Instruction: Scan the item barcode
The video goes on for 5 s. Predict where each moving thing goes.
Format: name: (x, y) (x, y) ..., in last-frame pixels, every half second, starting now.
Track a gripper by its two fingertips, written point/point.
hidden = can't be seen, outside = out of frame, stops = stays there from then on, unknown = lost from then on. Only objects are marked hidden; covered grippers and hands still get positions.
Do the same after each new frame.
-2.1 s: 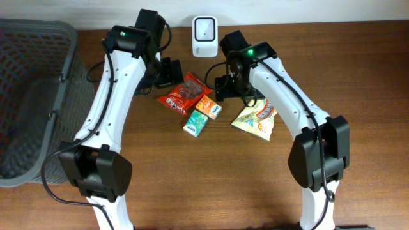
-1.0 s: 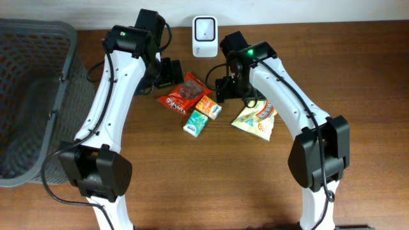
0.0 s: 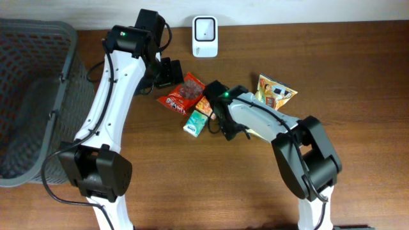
pale yellow snack bag: (264, 108) (271, 105) (273, 93) (310, 113) (316, 117) (315, 116) (311, 117) (307, 118) (292, 112) (277, 106) (279, 107)
robot's right gripper: (237, 131)/(261, 118) (256, 114)/(256, 114) (282, 69)/(282, 69) (359, 108)/(364, 112) (297, 115)/(297, 115) (318, 87)/(319, 88) (300, 110)/(303, 111) (303, 118)/(304, 119) (267, 87)/(273, 88) (286, 117)/(299, 119) (278, 105)/(305, 111)

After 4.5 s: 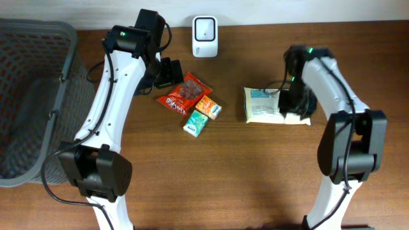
orange tissue pack: (208, 107) (208, 107) (208, 107) (208, 107) (208, 107) (208, 107) (208, 107) (208, 107) (210, 108) (219, 109) hidden
teal tissue pack: (196, 123) (196, 123) (196, 123) (196, 123) (196, 123) (196, 123) (196, 123) (196, 123) (196, 124) (195, 127) (181, 136)
robot's left gripper: (146, 91)/(178, 83) (146, 91)/(178, 83) (146, 91)/(178, 83) (146, 91)/(178, 83) (186, 89)/(218, 94) (180, 79)/(211, 87) (187, 79)/(213, 93) (187, 92)/(213, 101) (169, 93)/(192, 101) (194, 102)/(214, 111) (217, 98)/(235, 106)
robot's right gripper: (286, 117)/(299, 119) (278, 105)/(305, 111) (303, 81)/(336, 92) (352, 87)/(387, 104) stops

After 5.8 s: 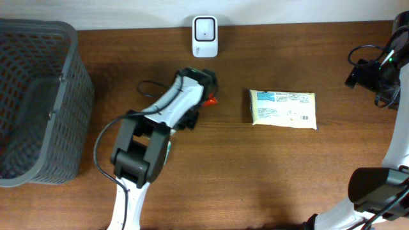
red snack packet: (191, 96) (191, 96) (186, 92) (171, 54) (175, 71) (179, 89) (180, 93) (178, 92) (186, 89) (226, 92) (253, 107)
robot's left gripper: (170, 128)/(173, 129) (163, 106)/(190, 104) (184, 106)/(187, 106) (144, 63)/(144, 63) (155, 78)/(159, 81) (202, 103)/(214, 111) (190, 81)/(207, 92) (190, 93)/(203, 101) (191, 96)/(191, 96) (230, 76)/(230, 76) (259, 91)/(259, 91)

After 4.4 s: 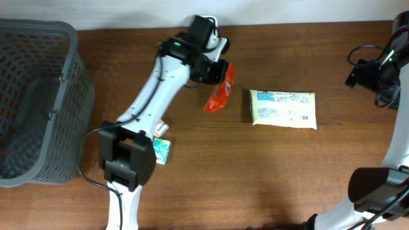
red snack packet: (220, 89) (247, 104) (217, 98) (204, 96) (213, 100) (213, 100) (213, 101) (192, 87) (164, 74) (206, 102) (221, 116)
robot's left gripper: (226, 79)/(226, 79) (250, 82)/(250, 82) (232, 91)/(232, 91) (210, 87)/(210, 87) (251, 82)/(251, 82) (181, 85)/(208, 81) (190, 102)/(213, 96) (187, 85)/(187, 85) (150, 67)/(150, 67) (215, 103)/(215, 103) (246, 110)/(253, 113)

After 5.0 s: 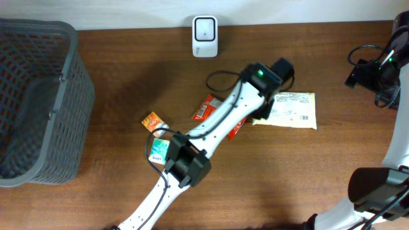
pale yellow snack bag: (283, 109) (283, 109) (287, 110) (290, 110) (290, 110) (290, 110) (290, 110) (290, 110) (291, 109) stops
red snack packet: (221, 116) (224, 119) (230, 123) (235, 127) (235, 127) (235, 127) (236, 128) (235, 127) (232, 119) (236, 109) (236, 105)
robot's left gripper: (246, 110)/(253, 113) (209, 111)/(209, 111) (207, 98)/(207, 98) (237, 104)/(237, 104) (224, 113)/(224, 113) (224, 121)/(224, 121) (237, 126)/(237, 126) (235, 122)/(235, 122) (222, 111)/(222, 111) (233, 116)/(233, 116) (237, 99)/(238, 100)

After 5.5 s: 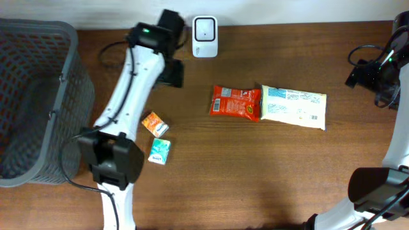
orange tissue pack: (155, 124) (154, 125) (161, 122) (195, 105) (203, 105) stops
teal tissue pack: (159, 151) (159, 151) (159, 151) (159, 151) (159, 151) (159, 151) (157, 151) (153, 150) hidden hidden (183, 80)
robot's left gripper: (150, 82)/(175, 84) (158, 119)/(179, 116) (161, 119)/(161, 119) (206, 102)/(206, 102) (180, 109)/(206, 114) (155, 145)/(187, 152) (164, 159)/(176, 161) (156, 142)/(171, 144) (151, 153)/(160, 154) (172, 107)/(172, 107) (178, 93)/(193, 95)

